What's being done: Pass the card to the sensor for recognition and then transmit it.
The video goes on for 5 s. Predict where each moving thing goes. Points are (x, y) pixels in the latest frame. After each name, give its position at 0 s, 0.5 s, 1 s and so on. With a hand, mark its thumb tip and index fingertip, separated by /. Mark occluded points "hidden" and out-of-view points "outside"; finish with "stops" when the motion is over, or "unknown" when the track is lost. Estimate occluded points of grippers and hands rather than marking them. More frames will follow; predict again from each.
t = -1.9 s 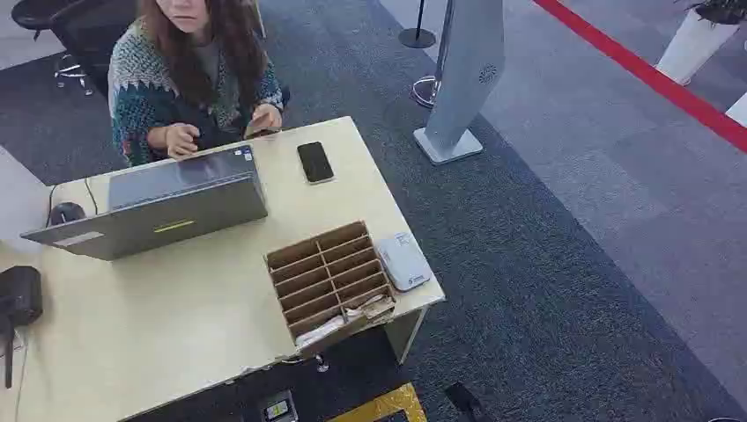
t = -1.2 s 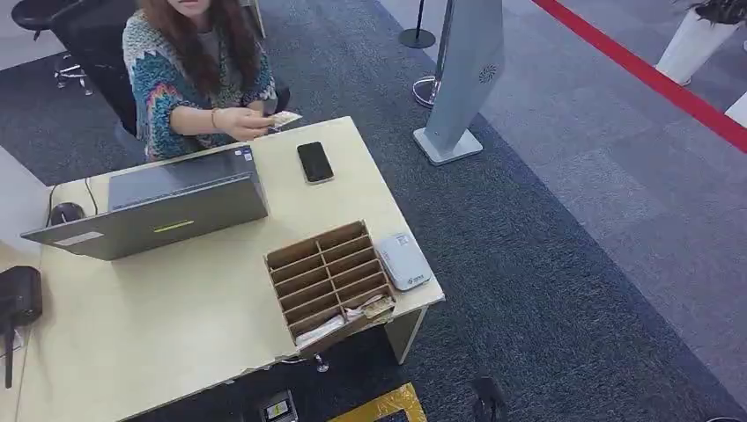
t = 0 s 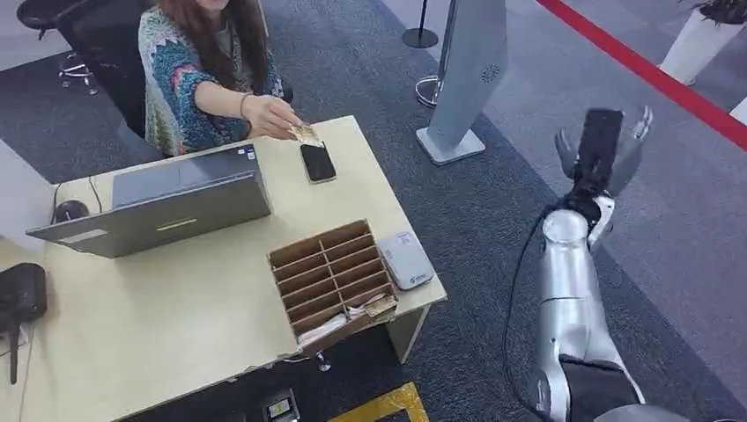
yellow printed card: (306, 135) (319, 121) (305, 147) (307, 174) (315, 168) (321, 139) (379, 146) (408, 190) (410, 220) (412, 249) (410, 259)
black smartphone: (315, 162) (315, 162) (315, 162) hidden (315, 162) (315, 162) (315, 162) (315, 162) (314, 161) (313, 161) (303, 125)
robot hand: (559, 132)/(647, 108) (366, 127)/(354, 45) (312, 170)/(272, 101) (313, 178)/(277, 128) (299, 145)/(284, 106) (313, 139)/(303, 99) (371, 135)/(372, 90) (404, 177)/(403, 136) (404, 209)/(404, 171) (405, 241)/(406, 205) (403, 251)/(404, 216)
human hand (as seen in image) on the left: (300, 125)/(296, 133) (312, 113)/(309, 122) (300, 135)/(298, 146) (301, 163)/(299, 173) (308, 164)/(309, 173) (286, 132)/(288, 145) (244, 116)/(241, 126) (250, 123)/(247, 132) (237, 133)/(238, 140) (224, 144)/(229, 148) (211, 147)/(216, 150)
human hand (as seen in image) on the right: outside outside outside outside outside outside (260, 133)/(271, 138) (295, 144)/(332, 143) (296, 146)/(330, 147) (297, 148)/(328, 152) (292, 126)/(312, 126)

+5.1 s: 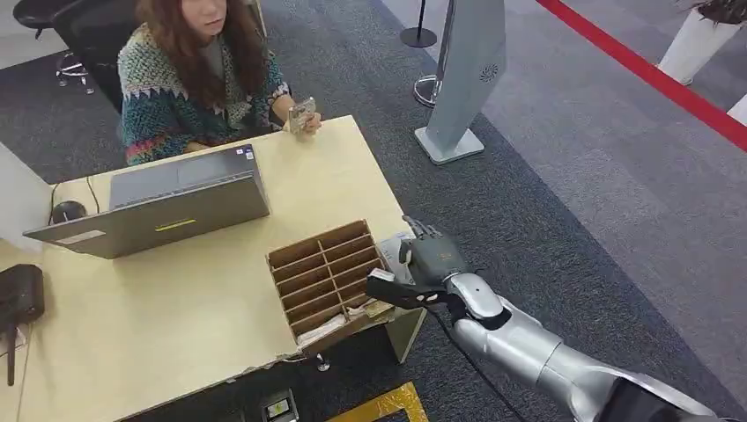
yellow printed card: (410, 260) (409, 265) (408, 228) (386, 163) (334, 129) (296, 128) (277, 132) (260, 107) hidden hidden hidden
black smartphone: (301, 115) (300, 116) (303, 142) (305, 153) (305, 155) (305, 155) hidden (305, 155) stops
robot hand: (403, 252)/(404, 217) (403, 255)/(404, 219) (402, 219)/(404, 182) (379, 148)/(375, 109) (325, 121)/(314, 73) (289, 120)/(278, 73) (279, 131)/(269, 81) (295, 154)/(293, 76) (313, 230)/(326, 145) (334, 294)/(329, 204) (351, 322)/(322, 258)
human hand (as seen in image) on the left: (208, 147)/(214, 150) (208, 147)/(214, 150) (209, 147)/(215, 150) (227, 138)/(233, 143) (269, 113)/(273, 126) (292, 122)/(295, 140) (273, 123)/(274, 141) (251, 118)/(252, 126) (224, 143)/(231, 146) (209, 145)/(216, 149) (206, 146)/(213, 149)
human hand (as seen in image) on the right: (291, 120)/(308, 119) (290, 121)/(309, 119) (288, 137)/(315, 135) (287, 143)/(317, 143) (285, 147)/(315, 142) outside outside (257, 109)/(263, 120) (245, 135)/(251, 140) (236, 137)/(243, 142) (235, 138)/(242, 142)

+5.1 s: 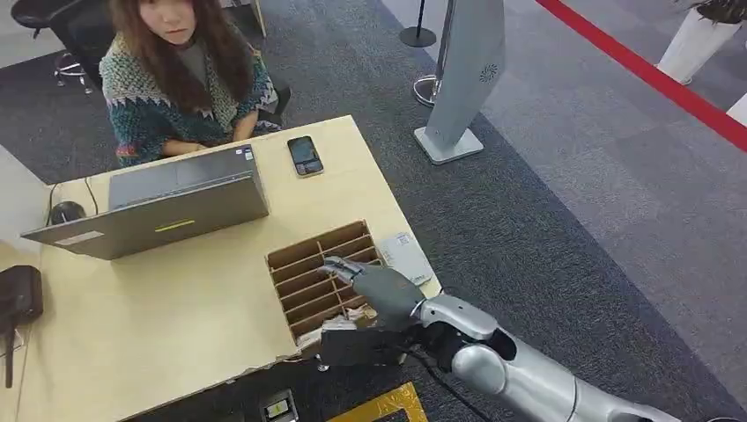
brown slotted organizer box: (330, 288) (330, 288) (330, 288) (330, 288) (330, 288) (330, 288) (330, 288) (336, 294) (339, 297) stops
small beige card: (377, 307) hidden hidden hidden hidden (377, 307) (377, 307) (378, 312) (376, 286) (374, 252) (356, 209)
robot hand: (354, 325)/(320, 268) (349, 344)/(309, 286) (354, 352)/(319, 288) (361, 347)/(333, 285) (369, 339)/(344, 283) (376, 331)/(355, 281) (370, 310)/(365, 271) (371, 304)/(366, 266) (368, 275)/(361, 233) (363, 239)/(354, 191) (346, 192)/(336, 143)
human hand (as seen in image) on the left: (205, 146)/(212, 149) (205, 146)/(212, 149) (205, 146)/(212, 149) (205, 146)/(212, 149) (205, 146)/(212, 149) (205, 146)/(212, 149) (205, 146)/(212, 149) (205, 146)/(212, 149) (210, 145)/(218, 148) (216, 144)/(224, 147) (222, 142)/(230, 146)

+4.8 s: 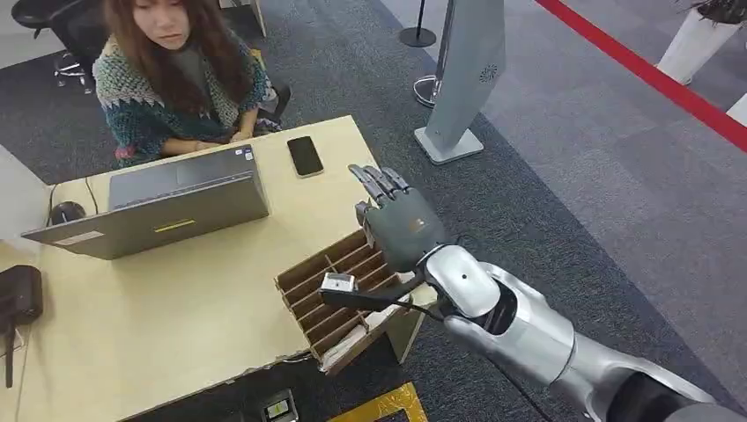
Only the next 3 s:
small beige card: (372, 232) (332, 174) (300, 127) hidden hidden hidden (260, 103)
robot hand: (361, 217)/(350, 167) (324, 156)/(315, 106) (295, 110)/(288, 63) (302, 126)/(300, 85) (303, 125)/(304, 89) (312, 115)/(314, 64) (326, 105)/(326, 27)
human hand (as seen in image) on the right: (232, 139)/(242, 142) (251, 128)/(270, 138) (271, 123)/(296, 134) (297, 139)/(310, 132) (302, 139)/(313, 132) (282, 124)/(293, 119) (253, 106)/(264, 99)

